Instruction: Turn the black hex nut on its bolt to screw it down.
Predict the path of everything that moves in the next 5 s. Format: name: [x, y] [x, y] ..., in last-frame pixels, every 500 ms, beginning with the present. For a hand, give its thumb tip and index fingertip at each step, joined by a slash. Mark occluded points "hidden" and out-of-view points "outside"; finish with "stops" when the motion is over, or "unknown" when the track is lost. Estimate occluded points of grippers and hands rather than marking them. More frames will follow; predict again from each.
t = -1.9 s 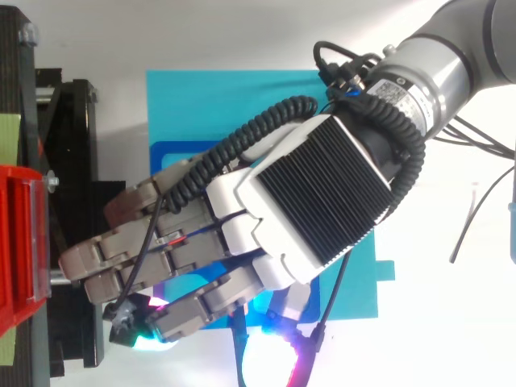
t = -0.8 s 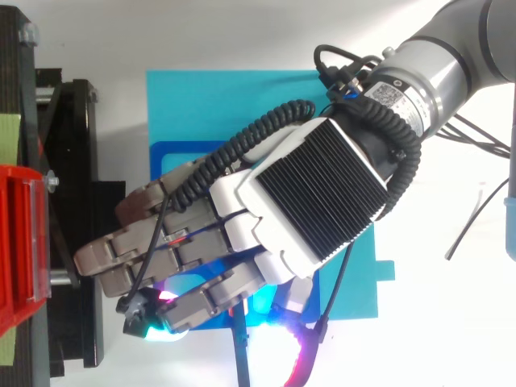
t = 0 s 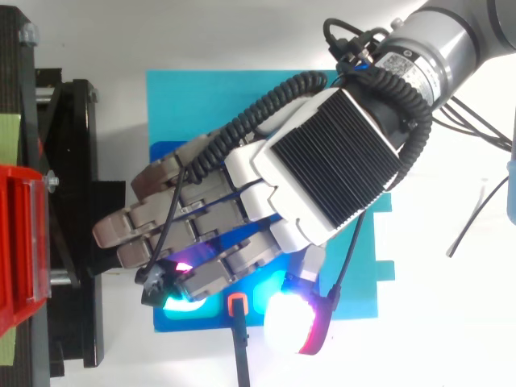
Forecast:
five-fingered robot hand: [286, 331]/[182, 293] [293, 306]/[189, 268] [303, 281]/[197, 246] [314, 250]/[205, 219] [332, 222]/[220, 193] [327, 263]/[207, 231] [298, 311]/[175, 273] [278, 345]/[157, 303] [268, 365]/[150, 320] [260, 381]/[144, 334] [257, 385]/[146, 349]

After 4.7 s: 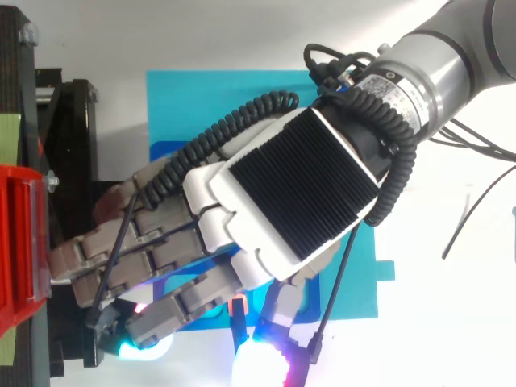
five-fingered robot hand: [256, 385]/[142, 339] [258, 385]/[148, 356] [259, 385]/[153, 367] [256, 385]/[150, 359] [265, 381]/[160, 346] [276, 374]/[173, 336] [286, 350]/[184, 311] [293, 328]/[193, 290] [308, 307]/[202, 275] [317, 293]/[206, 267] [319, 281]/[207, 256]

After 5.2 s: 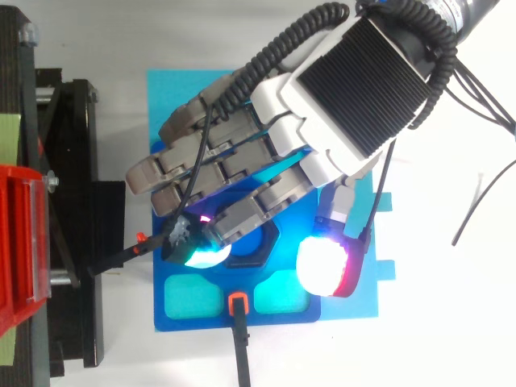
five-fingered robot hand: [320, 274]/[207, 250] [336, 248]/[222, 226] [352, 221]/[236, 202] [359, 245]/[239, 226] [331, 296]/[208, 271] [298, 327]/[185, 298] [277, 340]/[174, 308] [274, 334]/[175, 302] [273, 328]/[175, 295] [275, 314]/[177, 280] [288, 303]/[182, 266]

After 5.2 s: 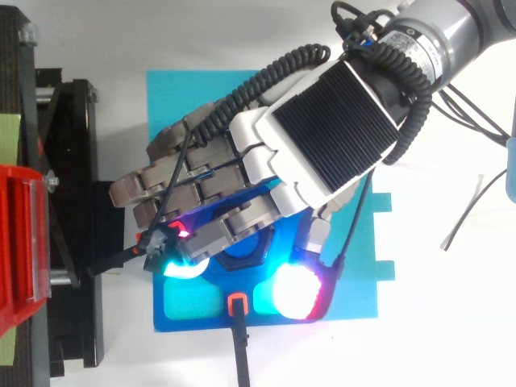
five-fingered robot hand: [294, 299]/[185, 260] [279, 286]/[189, 262] [277, 282]/[189, 261] [279, 281]/[189, 260] [281, 279]/[189, 258] [299, 288]/[189, 254] [312, 291]/[190, 251] [302, 281]/[190, 249] [286, 270]/[190, 249] [286, 271]/[189, 249] [293, 281]/[186, 253]

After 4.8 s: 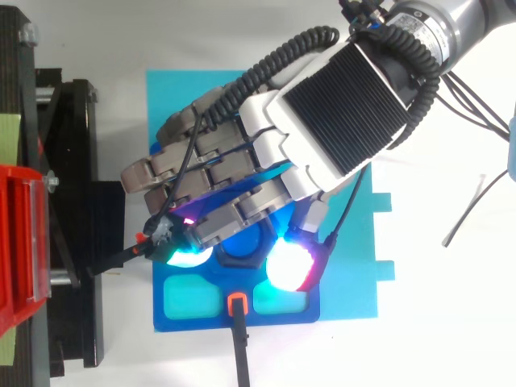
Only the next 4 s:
five-fingered robot hand: [286, 272]/[189, 249] [304, 296]/[182, 260] [327, 299]/[190, 252] [374, 256]/[244, 196] [407, 201]/[270, 129] [441, 145]/[296, 62] [464, 92]/[317, 5] [472, 65]/[322, 0] [485, 30]/[325, 0]

